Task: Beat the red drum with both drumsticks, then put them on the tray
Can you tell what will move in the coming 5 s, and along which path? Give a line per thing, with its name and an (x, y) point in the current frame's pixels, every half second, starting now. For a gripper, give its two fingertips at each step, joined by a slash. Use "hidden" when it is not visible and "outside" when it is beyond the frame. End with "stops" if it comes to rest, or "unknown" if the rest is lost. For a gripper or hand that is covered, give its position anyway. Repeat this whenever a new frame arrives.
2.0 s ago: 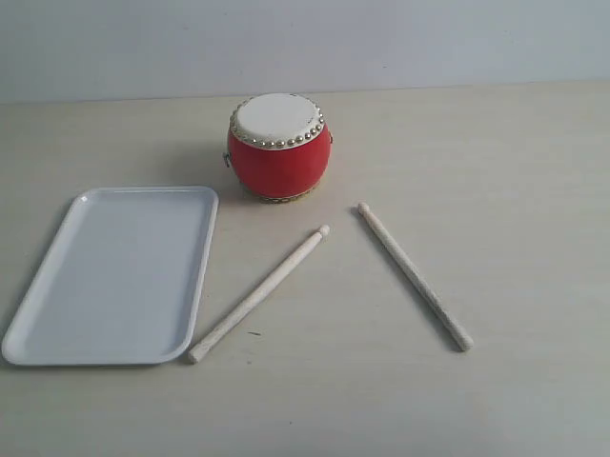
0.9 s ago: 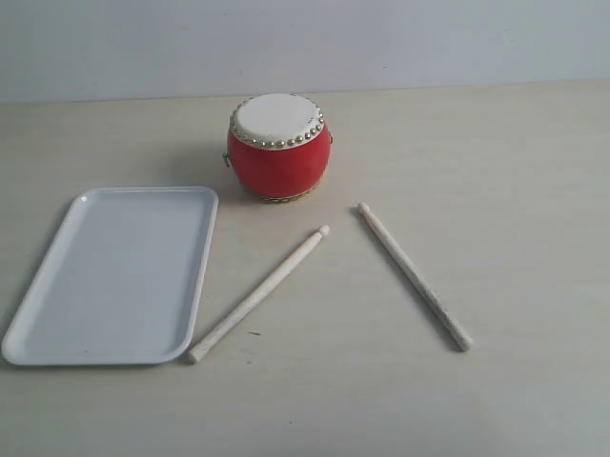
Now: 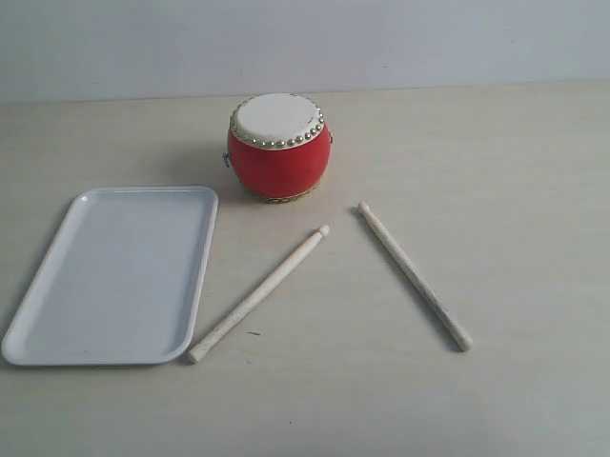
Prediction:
robot's right gripper: outside outside outside outside (512, 194)/(513, 194) (464, 206)/(465, 206) (464, 206)/(464, 206) (473, 272)/(485, 267) (439, 294)/(469, 282) (400, 281)/(427, 265) (414, 296)/(441, 280)

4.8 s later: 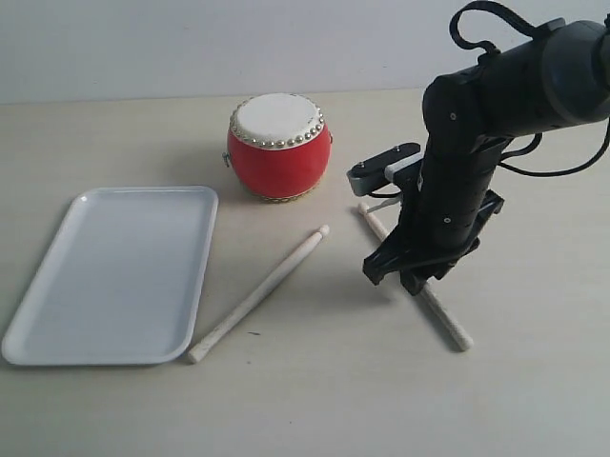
wooden drumstick: (415, 276) (414, 277) (413, 277) (402, 198) (388, 99) (374, 0) (432, 0) (491, 0) (489, 0) (485, 0) (481, 0)
robot's left gripper: outside outside outside outside outside outside outside outside (237, 212)/(238, 212) (233, 281)/(269, 309) (229, 303)/(264, 330)
robot's right gripper: (410, 289)/(437, 273) (420, 310)/(447, 294) (428, 314)/(445, 305) (425, 301)/(439, 295) (387, 123)/(403, 118) (371, 35)/(387, 28) (385, 11)/(402, 3) (484, 34)/(502, 29) (484, 34)/(502, 29) (477, 48)/(493, 43) (476, 47)/(493, 43)

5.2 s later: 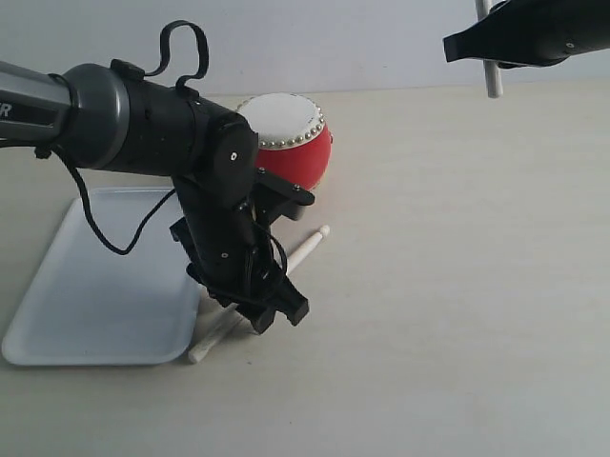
wooden drumstick: (258, 294) (258, 294) (263, 292) (269, 290) (274, 269) (274, 199) (176, 138) (171, 157) (182, 167) (187, 169) (191, 171)
wooden drumstick: (481, 0) (481, 0) (481, 0) (481, 0) (480, 0) (478, 0) (427, 67) (365, 106) (390, 156) (385, 134) (380, 112)
robot's left gripper: (233, 306)/(269, 333) (233, 308)/(270, 335) (228, 316)/(264, 343) (241, 322)/(255, 332) (255, 302)/(268, 311) (248, 235)/(262, 245) (138, 170)/(154, 178) (139, 182)/(154, 191) (151, 192)/(165, 201) (155, 157)/(169, 166) (168, 217)/(180, 225)
robot's right gripper: (476, 47)/(492, 42) (475, 45)/(492, 41) (475, 44)/(492, 39) (475, 43)/(492, 39) (475, 42)/(492, 38) (476, 48)/(492, 43) (440, 132)/(453, 125) (386, 159)/(399, 153) (412, 188)/(425, 182) (398, 170)/(412, 163) (401, 149)/(414, 141)

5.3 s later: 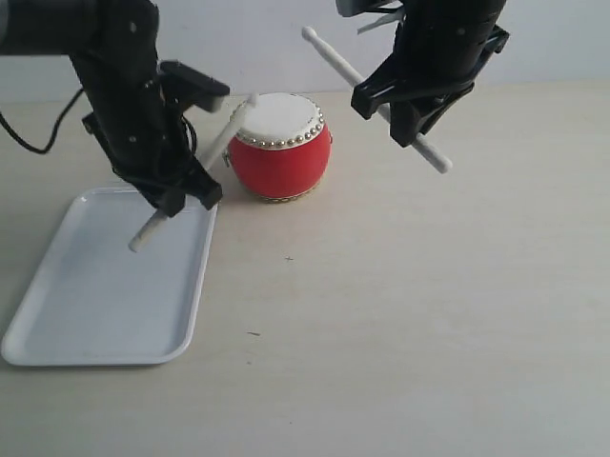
wooden drumstick: (193, 172) (199, 176) (199, 135) (198, 147) (197, 184) (173, 89) (188, 125) (207, 125) (190, 104) (157, 125) (130, 148)
wooden drumstick: (377, 101) (368, 61) (347, 79) (349, 68) (360, 26) (342, 127) (353, 67) (352, 32) (355, 49) (372, 41) (384, 43)
robot's left gripper: (163, 203)/(176, 212) (153, 134)/(168, 143) (173, 186)/(186, 194) (160, 131)/(175, 139) (167, 237)/(179, 246) (143, 118)/(158, 126) (165, 146)/(179, 154) (184, 207)/(196, 214) (159, 71)/(175, 79) (133, 146)/(149, 154) (101, 206)/(117, 212)
robot's right gripper: (401, 142)/(415, 135) (372, 113)/(385, 107) (363, 106)/(376, 100) (359, 164)/(371, 158) (364, 56)/(378, 50) (352, 200)/(364, 195) (351, 115)/(364, 110) (364, 24)/(380, 18) (350, 227)/(361, 222) (359, 48)/(375, 43) (385, 116)/(399, 109)

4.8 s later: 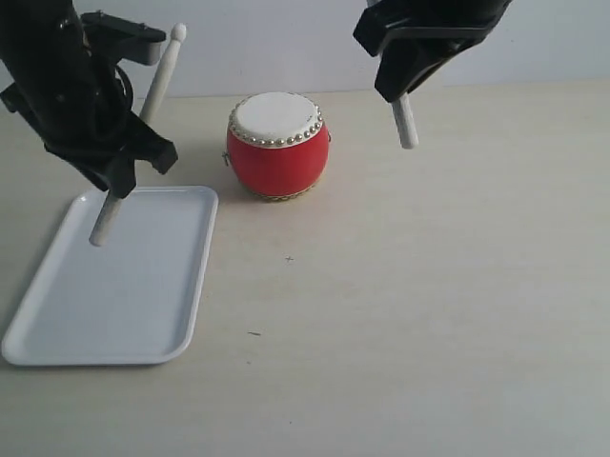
wooden drumstick: (137, 137) (120, 163) (114, 176) (116, 196) (118, 216) (106, 227) (94, 237) (82, 248) (95, 262) (96, 265) (92, 263)
wooden drumstick: (382, 36) (384, 50) (376, 42) (371, 40) (366, 39) stops
robot's left gripper: (110, 187)/(126, 194) (95, 206)/(111, 213) (92, 221)/(108, 226) (77, 263)/(94, 267) (106, 261)/(122, 261) (69, 283)/(85, 285) (64, 280)/(81, 283) (61, 290)/(78, 292) (73, 293)/(90, 295) (76, 291)/(93, 293) (70, 295)/(86, 297)
robot's right gripper: (382, 98)/(397, 92) (384, 117)/(398, 110) (375, 106)/(389, 99) (373, 107)/(387, 100) (362, 104)/(376, 97) stops

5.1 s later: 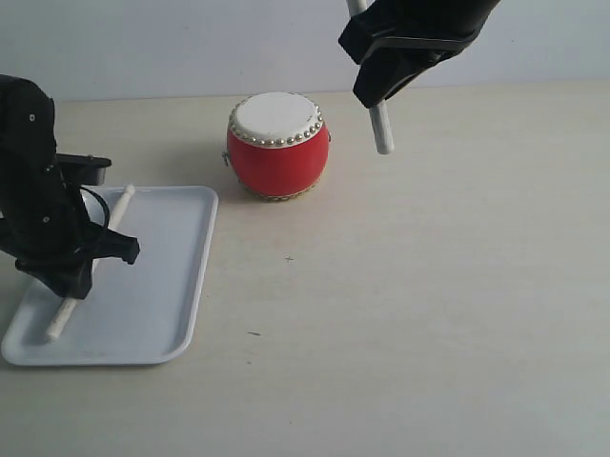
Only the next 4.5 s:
wooden drumstick: (365, 39) (335, 56) (290, 64) (261, 76) (243, 99) (232, 107) (227, 105) (216, 119) (203, 126) (203, 120)
robot's left gripper: (68, 291)/(86, 293) (124, 216)/(180, 224) (210, 126)/(223, 130) (180, 101)/(194, 109) (208, 108)/(222, 119) (233, 116)/(246, 132) (237, 117)/(250, 135) (238, 118)/(250, 137) (222, 109)/(235, 118) (232, 111)/(239, 117)
robot's right gripper: (359, 102)/(373, 96) (351, 103)/(365, 97) (297, 144)/(308, 138) (251, 155)/(260, 150) (240, 178)/(248, 173) (225, 182)/(232, 178) (223, 180)/(230, 176) (216, 198)/(223, 193) (204, 201)/(211, 196) (198, 196)/(206, 192)

